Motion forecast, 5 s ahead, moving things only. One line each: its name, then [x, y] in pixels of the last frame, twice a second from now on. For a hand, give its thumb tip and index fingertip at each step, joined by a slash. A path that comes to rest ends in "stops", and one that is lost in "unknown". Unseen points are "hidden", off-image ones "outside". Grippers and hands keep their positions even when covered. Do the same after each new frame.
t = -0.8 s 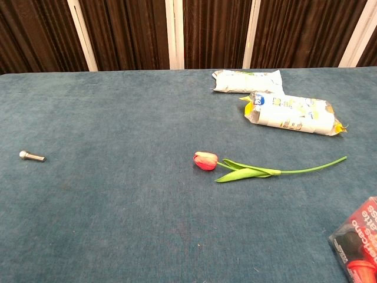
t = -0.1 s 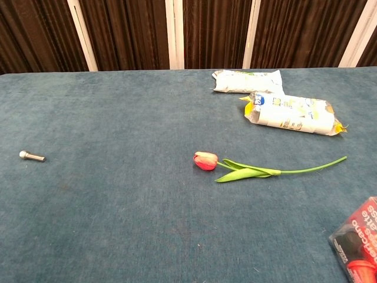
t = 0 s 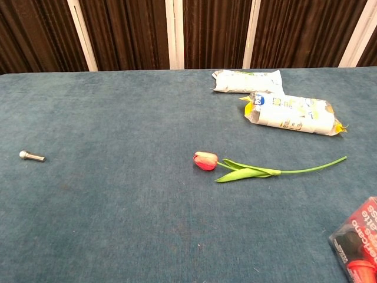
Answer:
left robot hand: outside outside outside [5, 151]/[24, 132] [20, 159]/[40, 143] [32, 159]/[46, 148] [34, 163]/[44, 154] [36, 165]/[42, 159] [38, 164]/[43, 159] [40, 165]/[44, 160] [39, 162]/[42, 158]

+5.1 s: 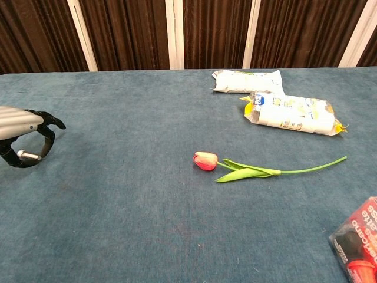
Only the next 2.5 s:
silver metal bolt: [28, 156] [27, 153] [24, 150] [15, 150] [13, 151] [12, 152]
left robot hand: [38, 161]/[41, 157] [35, 157]/[39, 153] [25, 150]/[29, 144] [9, 145]/[13, 141] [6, 145]/[20, 135] [5, 144]/[25, 131]

